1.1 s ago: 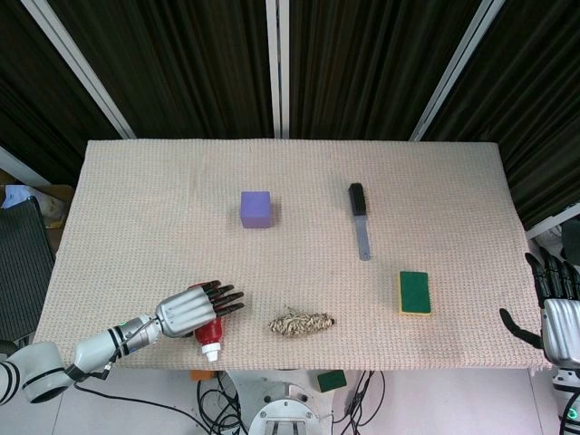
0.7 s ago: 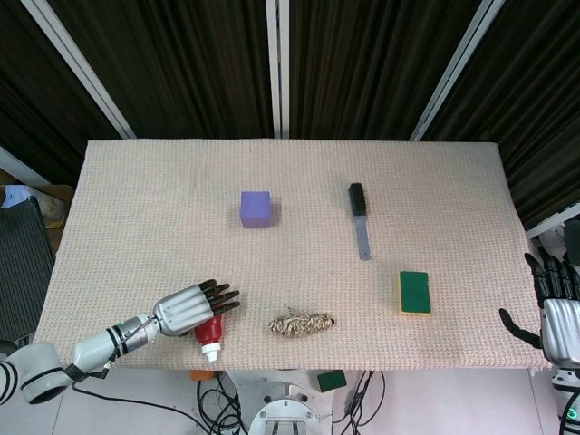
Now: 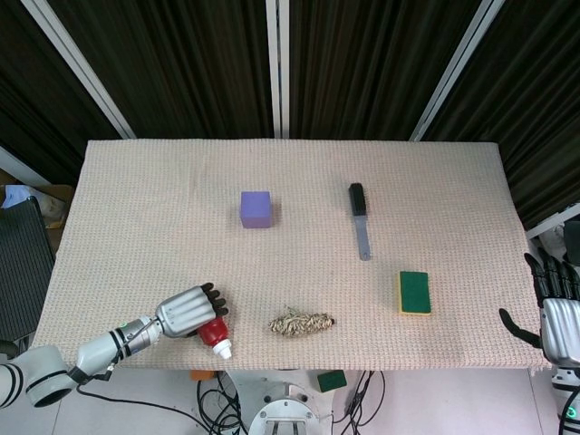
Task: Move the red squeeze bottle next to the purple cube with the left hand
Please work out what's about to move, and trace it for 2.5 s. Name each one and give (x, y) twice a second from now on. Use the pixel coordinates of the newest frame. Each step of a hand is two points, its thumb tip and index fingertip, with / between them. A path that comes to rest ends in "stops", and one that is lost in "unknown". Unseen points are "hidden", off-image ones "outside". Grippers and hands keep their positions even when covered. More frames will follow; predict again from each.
red squeeze bottle: (207, 321) (234, 300) (285, 269) (306, 254) (300, 256) (300, 256)
left robot hand: (199, 330)/(227, 312) (226, 311)/(254, 289) (277, 282)/(304, 259) (299, 268)/(330, 239) (288, 270)/(330, 229) (206, 276)/(220, 221)
right robot hand: (500, 309)/(526, 254) (502, 309)/(527, 253) (511, 306)/(541, 250) (519, 304)/(551, 249) (515, 304)/(546, 248) (517, 310)/(545, 256)

